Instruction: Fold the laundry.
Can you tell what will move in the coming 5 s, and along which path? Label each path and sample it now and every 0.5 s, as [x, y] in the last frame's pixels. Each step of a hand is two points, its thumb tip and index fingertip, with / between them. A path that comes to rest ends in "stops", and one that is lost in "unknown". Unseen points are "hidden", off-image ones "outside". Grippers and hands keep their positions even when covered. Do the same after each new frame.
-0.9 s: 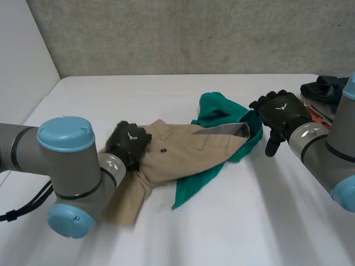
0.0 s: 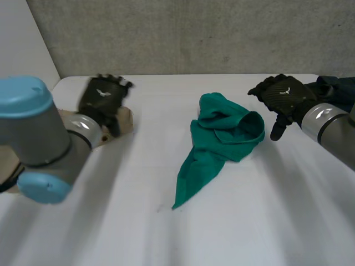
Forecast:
green towel: [217, 142] [217, 142] [210, 146] [202, 151] [195, 155] [214, 155] [233, 155] [223, 153] [200, 159] [191, 166] [188, 168]
left gloved robot hand: [116, 135]/[132, 85] [194, 175]/[215, 125] [181, 183]/[202, 133] [169, 191]/[189, 141] [156, 198]/[175, 150] [163, 189]/[176, 139] [170, 179]/[177, 129] [165, 158]/[165, 125] [142, 151]/[143, 132] [115, 167]/[120, 134] [101, 173]/[107, 138]
right gloved robot hand: [274, 139]/[249, 93] [256, 135]/[236, 97] [254, 147]/[234, 109] [253, 160]/[232, 120] [251, 173]/[230, 132] [246, 145]/[229, 115] [242, 117]/[229, 99] [246, 109]/[238, 91] [234, 123]/[227, 102] [227, 160]/[222, 126] [229, 183]/[227, 149]

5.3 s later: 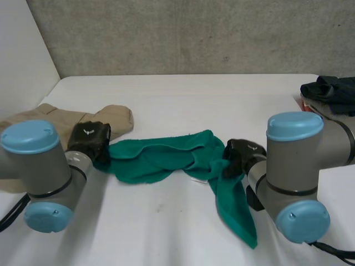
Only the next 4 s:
green towel: [187, 168] [194, 142] [201, 115] [202, 107] [194, 127] [192, 136] [211, 119] [200, 115] [190, 24]
left gloved robot hand: [105, 162]/[108, 147] [96, 132]/[98, 116] [87, 101]/[89, 85] [84, 93]/[87, 78] [92, 118]/[94, 104] [92, 131]/[93, 118] [69, 102]/[72, 89] [88, 86]/[93, 74] [69, 29]/[70, 14]
right gloved robot hand: [225, 175]/[225, 159] [254, 134]/[250, 120] [282, 92]/[275, 81] [293, 85]/[284, 74] [276, 128]/[268, 115] [280, 149]/[273, 134] [343, 94]/[336, 80] [308, 86]/[301, 77] [308, 24]/[305, 9]

